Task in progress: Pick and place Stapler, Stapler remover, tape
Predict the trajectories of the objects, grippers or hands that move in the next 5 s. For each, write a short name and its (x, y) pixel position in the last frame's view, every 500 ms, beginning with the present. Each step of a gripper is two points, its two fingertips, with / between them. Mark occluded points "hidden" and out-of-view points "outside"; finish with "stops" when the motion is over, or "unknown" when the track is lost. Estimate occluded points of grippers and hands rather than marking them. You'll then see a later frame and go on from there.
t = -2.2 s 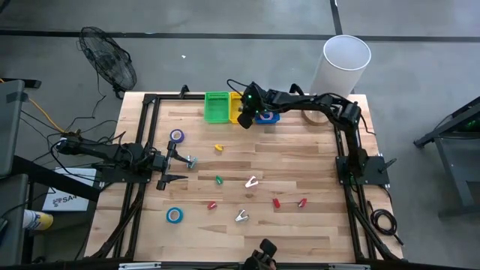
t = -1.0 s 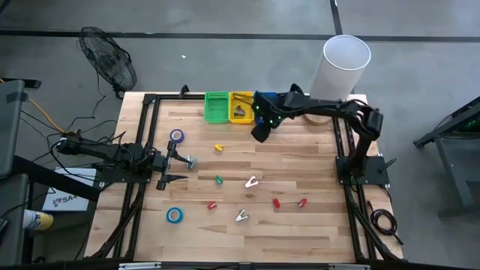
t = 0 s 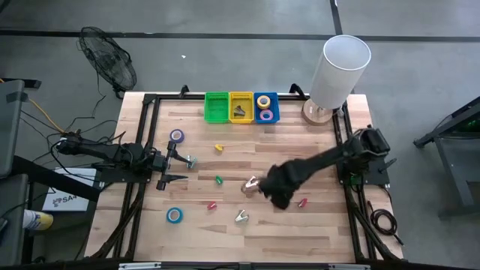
red mini stapler: (302, 202) hidden hidden hidden hidden hidden hidden hidden hidden (255, 177) (237, 157)
robot's right gripper: (289, 189)/(293, 182) (305, 204)/(302, 196) (311, 201)/(306, 194) (310, 200)/(304, 194) (308, 201)/(301, 196) (305, 202)/(301, 198) (300, 201)/(298, 198) (282, 205)/(282, 202) (270, 197)/(272, 194) (256, 176)/(257, 173) (234, 158)/(235, 155)

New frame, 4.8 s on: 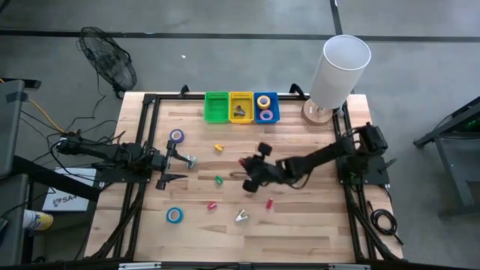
red mini stapler: (242, 161) (228, 151) (224, 150) stops
robot's left gripper: (191, 162)/(188, 176) (190, 163)/(186, 177) (188, 142)/(189, 155) (189, 140)/(192, 153) (207, 132)/(210, 145) (218, 136)/(218, 150) (220, 137)/(220, 150) (223, 138)/(223, 152) (229, 141)/(228, 155) stops
robot's right gripper: (241, 163)/(243, 160) (228, 154)/(229, 151) (223, 152)/(224, 149) (219, 152)/(220, 148) (219, 151)/(219, 148) stops

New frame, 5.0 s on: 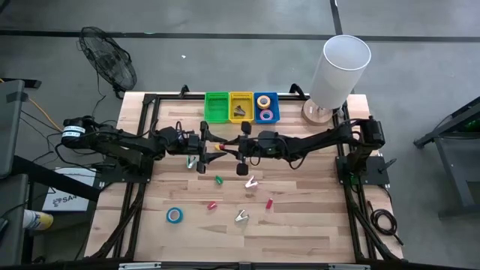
red mini stapler: (222, 147) (227, 148) (225, 146) (225, 146) (225, 146) (225, 146) (225, 146) (225, 146) (223, 134) (212, 114) (208, 104)
robot's left gripper: (228, 141)/(227, 153) (227, 140)/(227, 152) (227, 140)/(227, 152) (227, 141)/(227, 152) (227, 141)/(227, 149) (227, 143)/(227, 148) (227, 143)/(227, 148) (227, 143)/(227, 148) (224, 130)/(226, 134) (212, 113)/(215, 116) (209, 105)/(211, 107)
robot's right gripper: (221, 149)/(222, 145) (226, 149)/(226, 146) (224, 148)/(225, 144) (224, 148)/(225, 144) (224, 147)/(224, 144) (224, 148)/(224, 144) (224, 148)/(225, 144) (225, 148)/(226, 142) (230, 146)/(231, 140) (234, 141)/(236, 136) (236, 140)/(238, 135)

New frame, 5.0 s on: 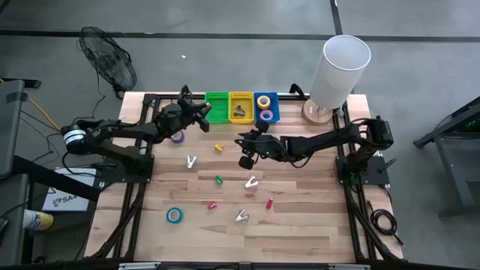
robot's left gripper: (209, 105)/(211, 107) (217, 104)/(220, 106) (216, 105)/(219, 107) (215, 106)/(221, 111) (216, 108)/(222, 115) (219, 119)/(223, 127) stops
robot's right gripper: (236, 140)/(238, 135) (237, 140)/(239, 134) (239, 140)/(241, 135) (238, 142)/(241, 137) (251, 153)/(252, 147) (268, 179)/(265, 174) (272, 200)/(267, 195) (273, 204)/(266, 198) (273, 205)/(267, 199) (272, 204)/(269, 202) (268, 197)/(267, 195)

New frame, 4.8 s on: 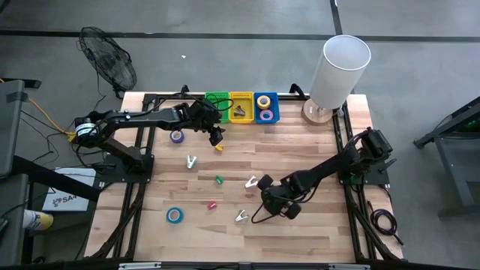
red mini stapler: hidden hidden (253, 161) (244, 146) (241, 144) (241, 143) (241, 142) (241, 141) hidden (219, 108) (218, 110)
robot's left gripper: (220, 122)/(224, 130) (221, 123)/(226, 131) (234, 133)/(233, 142) (241, 138)/(239, 148) (243, 138)/(240, 148) (242, 140)/(241, 146) (241, 141)/(241, 145) (237, 131)/(237, 135) (224, 113)/(225, 117) (215, 107)/(217, 109) (216, 110)/(218, 112)
robot's right gripper: (271, 203)/(269, 200) (265, 184)/(264, 181) (256, 159)/(256, 156) (243, 148)/(244, 145) (242, 146)/(243, 143) (243, 144)/(244, 141) (243, 145)/(244, 141) (246, 144)/(249, 138) stops

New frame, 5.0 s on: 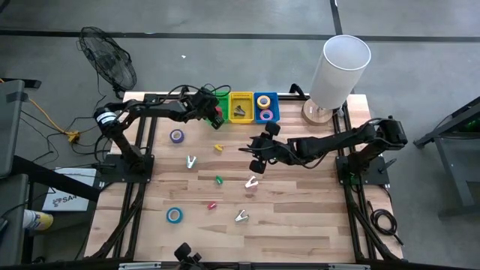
yellow mini stapler: (219, 147) (219, 147) (219, 147) (219, 147) (219, 147) (219, 147) (218, 148) (219, 143) (220, 139) (221, 137) hidden
robot's left gripper: (216, 110)/(218, 112) (215, 110)/(219, 117) (214, 127)/(213, 135) (217, 139)/(215, 148) (219, 142)/(216, 150) (221, 142)/(218, 150) (220, 143)/(217, 151) (219, 146)/(218, 149) (218, 142)/(218, 145) (219, 131)/(219, 133) (220, 115)/(220, 117)

